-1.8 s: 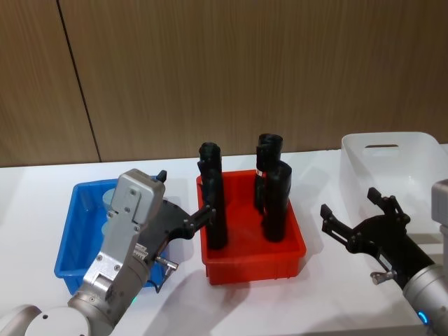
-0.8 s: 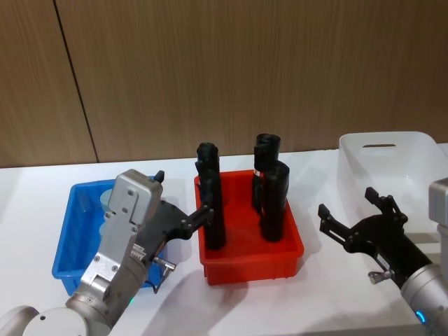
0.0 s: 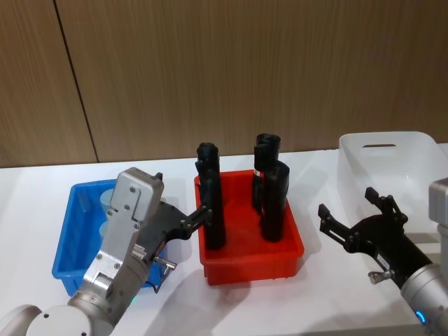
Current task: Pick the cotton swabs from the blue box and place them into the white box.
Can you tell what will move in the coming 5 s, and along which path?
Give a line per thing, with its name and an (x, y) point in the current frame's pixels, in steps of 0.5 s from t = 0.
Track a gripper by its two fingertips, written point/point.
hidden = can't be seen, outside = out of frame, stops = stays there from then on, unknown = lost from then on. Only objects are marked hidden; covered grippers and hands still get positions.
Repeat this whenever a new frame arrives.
cotton swab jar with blue lid: (117, 243) hidden hidden hidden hidden (117, 243) (117, 243) (117, 243) (119, 237) (122, 230) (137, 198)
left gripper: (160, 175)/(208, 210) (139, 184)/(194, 205) (120, 193)/(178, 202) (103, 206)/(159, 210) (94, 219)/(146, 222) (86, 231)/(136, 232) (86, 231)/(134, 232) (89, 229)/(134, 231) (95, 222)/(136, 226) (102, 215)/(137, 220) (119, 182)/(151, 190)

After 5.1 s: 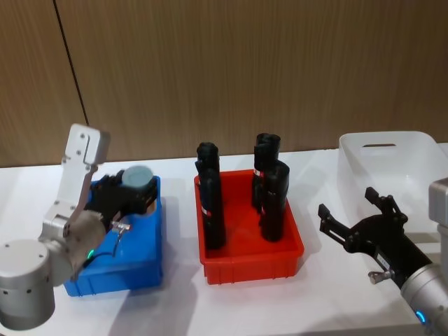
cotton swab jar with blue lid: (141, 190) (178, 160) (225, 142) (252, 141) (267, 139) (271, 139) stops
left gripper: (122, 174)/(155, 183) (160, 141)/(191, 153) (208, 121)/(238, 135) (235, 117)/(265, 132) (252, 114)/(280, 129) (257, 114)/(284, 129) stops
right gripper: (322, 208)/(369, 191) (322, 208)/(369, 191) (324, 208)/(371, 191) (323, 208)/(371, 191) (321, 208)/(368, 190) (315, 207)/(362, 186) (304, 203)/(349, 179) (293, 195)/(336, 170) (283, 187)/(325, 158) (273, 177)/(314, 149) (264, 170)/(303, 144)

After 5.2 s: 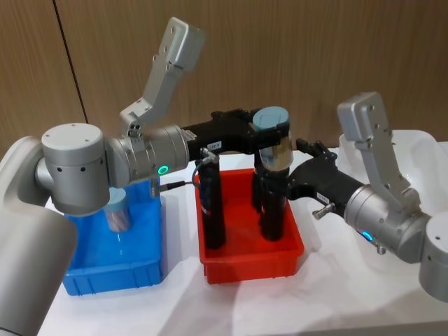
cotton swab jar with blue lid: (273, 139) (273, 139) (271, 136) (275, 136) (294, 140) (339, 145) (393, 150) (412, 189) (420, 226) (424, 236) (423, 235)
right gripper: (260, 169)/(299, 143) (258, 163)/(291, 146) (258, 160)/(287, 145) (262, 161)/(290, 145) (280, 163)/(310, 149) (324, 165)/(354, 154) (377, 166)/(407, 158) (401, 172)/(434, 166) (407, 176)/(445, 169) stops

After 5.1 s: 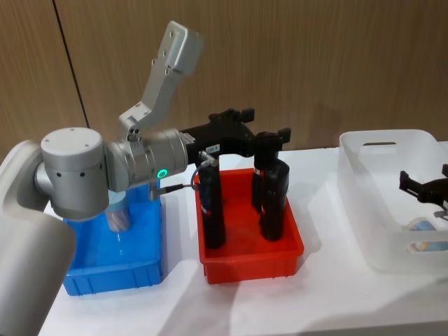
left gripper: (253, 114)/(288, 134) (226, 132)/(264, 154) (200, 149)/(242, 173) (177, 163)/(223, 193) (165, 172)/(212, 209) stops
right gripper: (403, 174)/(445, 167) (379, 183)/(422, 173) (354, 194)/(399, 180) (332, 204)/(378, 188) (324, 208)/(371, 191) (324, 208)/(371, 191) (322, 208)/(369, 191) (316, 201)/(358, 183) (307, 190)/(344, 173) (295, 181)/(328, 163) (278, 179)/(308, 161)

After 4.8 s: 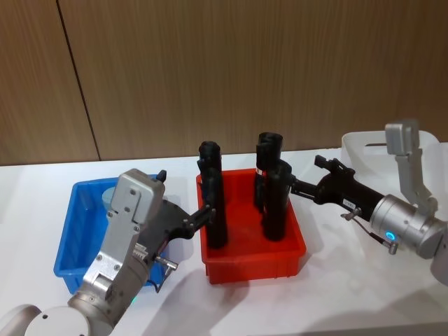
black roll of trash bags: (275, 201) (275, 201) (275, 201) (275, 201) (275, 201) (275, 201) (275, 201) (274, 201) (281, 184) (290, 162) (299, 140)
right gripper: (286, 178)/(317, 160) (268, 180)/(297, 162) (258, 181)/(286, 162) (258, 181)/(286, 161) (258, 180)/(285, 160) (258, 181)/(285, 160) (260, 186)/(287, 164) (259, 182)/(283, 168) (268, 164)/(291, 151) (280, 141)/(304, 129) (292, 119)/(316, 107)

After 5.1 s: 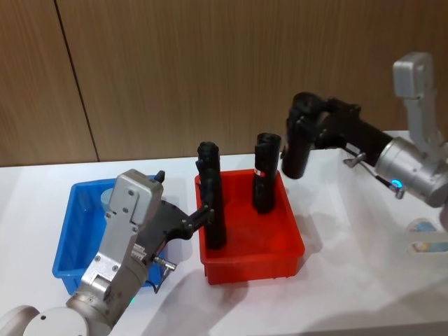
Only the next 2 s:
black roll of trash bags: (300, 136) (347, 127) (389, 133) (406, 168) (390, 191)
right gripper: (294, 115)/(318, 102) (339, 104)/(365, 93) (380, 108)/(408, 99) (390, 116)/(426, 104) (387, 121)/(430, 104)

